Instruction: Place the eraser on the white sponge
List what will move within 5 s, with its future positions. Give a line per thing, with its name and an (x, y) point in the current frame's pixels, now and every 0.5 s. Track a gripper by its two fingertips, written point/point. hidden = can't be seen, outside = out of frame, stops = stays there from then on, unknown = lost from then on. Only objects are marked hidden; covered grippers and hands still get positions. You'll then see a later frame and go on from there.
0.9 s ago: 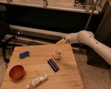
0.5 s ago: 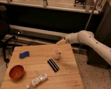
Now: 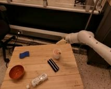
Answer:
black eraser with white stripes: (53, 65) (53, 65) (53, 65) (53, 65) (53, 65) (53, 65) (53, 65) (53, 65) (53, 66) (48, 61) (37, 51)
robot's right gripper: (63, 37)/(56, 44) (63, 37)/(56, 44) (63, 37)/(56, 45) (59, 45)/(53, 54) (57, 52)/(51, 62) (54, 55)/(48, 65) (54, 59)/(48, 68) (54, 59)/(47, 68) (49, 62)/(47, 66) (45, 59)/(44, 61) (33, 49)/(32, 51)

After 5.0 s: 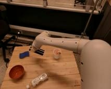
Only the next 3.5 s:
black eraser with white stripes: (37, 51) (26, 48) (23, 48) (24, 50) (22, 52) (25, 52) (25, 53) (25, 53)
robot's right gripper: (33, 49)/(32, 51) (22, 47)/(21, 49) (19, 48)/(18, 50) (19, 51)/(19, 53) (18, 52)/(18, 54) (20, 51)/(20, 56) (22, 49)/(21, 58) (20, 50)/(19, 59)

